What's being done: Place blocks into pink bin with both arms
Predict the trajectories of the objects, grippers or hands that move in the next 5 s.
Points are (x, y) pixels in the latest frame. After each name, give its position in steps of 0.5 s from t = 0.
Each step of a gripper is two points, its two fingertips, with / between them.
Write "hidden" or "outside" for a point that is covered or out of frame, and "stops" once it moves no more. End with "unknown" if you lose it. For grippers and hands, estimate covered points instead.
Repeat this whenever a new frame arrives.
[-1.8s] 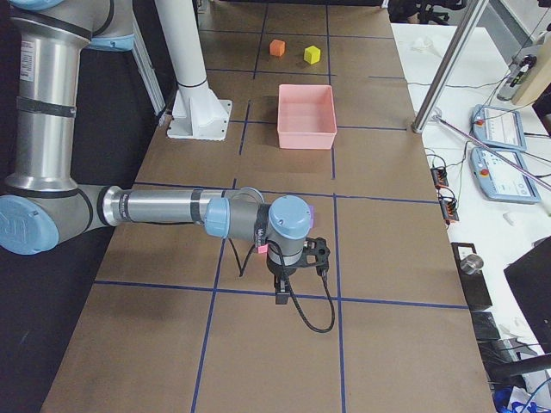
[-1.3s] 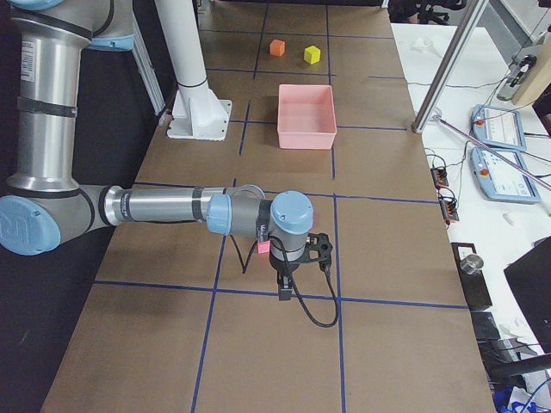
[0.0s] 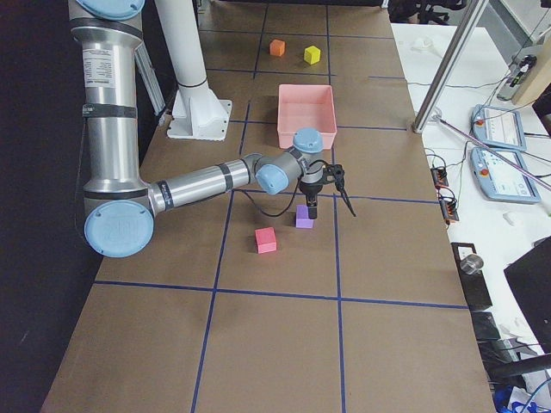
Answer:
purple block: (305, 216) (305, 215) (305, 215) (308, 200) (316, 154) (309, 109) (303, 114) (298, 120) stops
robot's left gripper: outside outside outside outside outside outside outside outside (324, 6)/(315, 13) (322, 25)/(312, 31) (319, 39)/(308, 44)
robot's right gripper: (313, 197)/(315, 219) (305, 202)/(306, 221) (303, 210)/(305, 229) (303, 205)/(305, 218) (312, 159)/(313, 171) (309, 108)/(308, 118) (300, 87)/(298, 95) (296, 85)/(293, 97) (311, 93)/(311, 106) (324, 113)/(329, 128) (329, 136)/(338, 153)

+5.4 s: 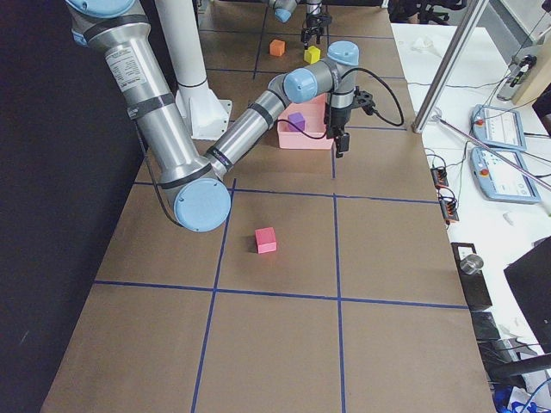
yellow block: (312, 55) (312, 55) (313, 55) (317, 54) (320, 53) (316, 61) (310, 77) (301, 100) stops
robot's left gripper: (316, 44)/(306, 49) (316, 46)/(306, 51) (312, 53)/(302, 58) (311, 55)/(305, 58) (319, 53)/(314, 57) (324, 54)/(322, 58) (310, 69)/(310, 75) (304, 72)/(304, 82) stops
robot's right gripper: (329, 140)/(338, 157) (329, 141)/(338, 158) (328, 142)/(338, 160) (328, 144)/(337, 161) (327, 153)/(337, 171) (316, 172)/(328, 191) (298, 198)/(310, 218) (284, 210)/(293, 232) (272, 214)/(279, 235) (265, 228)/(272, 249) (263, 235)/(268, 252)

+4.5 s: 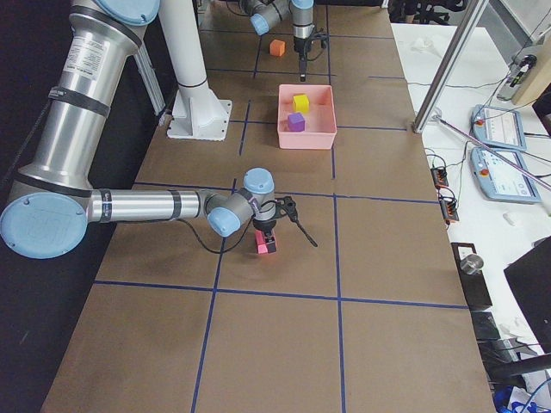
pink-red block: (266, 240) (268, 235) (269, 230) (291, 185) (299, 165) (307, 146) (314, 127) stops
robot's left gripper: (304, 71)/(303, 81) (304, 71)/(303, 81) (303, 69)/(302, 79) (301, 57)/(296, 66) (304, 39)/(297, 48) (303, 30)/(294, 39) (296, 28)/(286, 36) (289, 26)/(281, 34) (286, 32)/(280, 40) (280, 38)/(274, 46) (279, 44)/(273, 51)
robot's right gripper: (265, 229)/(271, 250) (263, 235)/(268, 252) (267, 221)/(272, 234) (289, 178)/(293, 190) (305, 126)/(306, 137) (309, 106)/(308, 116) (308, 101)/(307, 116) (312, 106)/(312, 120) (312, 110)/(312, 125) (310, 114)/(311, 128) (309, 116)/(310, 131)

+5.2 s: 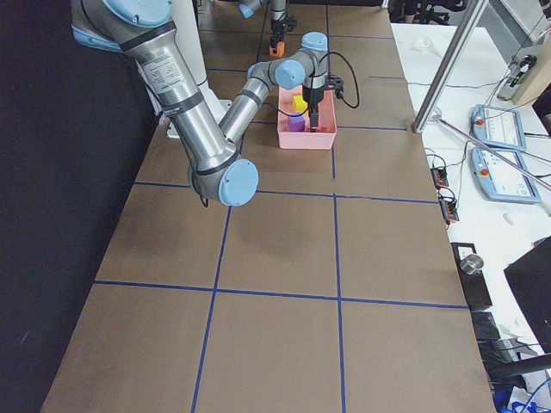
orange block: (277, 48) (276, 49) (289, 52) (300, 56) (308, 76) (314, 109) (320, 115) stops
robot's left gripper: (279, 47)/(274, 52) (278, 48)/(274, 52) (289, 50)/(286, 54) (301, 53)/(299, 59) (311, 73)/(311, 80) (312, 81)/(313, 92) (314, 69)/(312, 79) (326, 37)/(321, 46) outside/(316, 6) outside outside
robot's right gripper: (310, 117)/(312, 132) (322, 129)/(327, 145) (325, 164)/(335, 183) (314, 200)/(327, 222) (301, 223)/(315, 248) (295, 230)/(308, 255) (287, 238)/(298, 265) (278, 250)/(284, 280) (285, 251)/(290, 281) stops

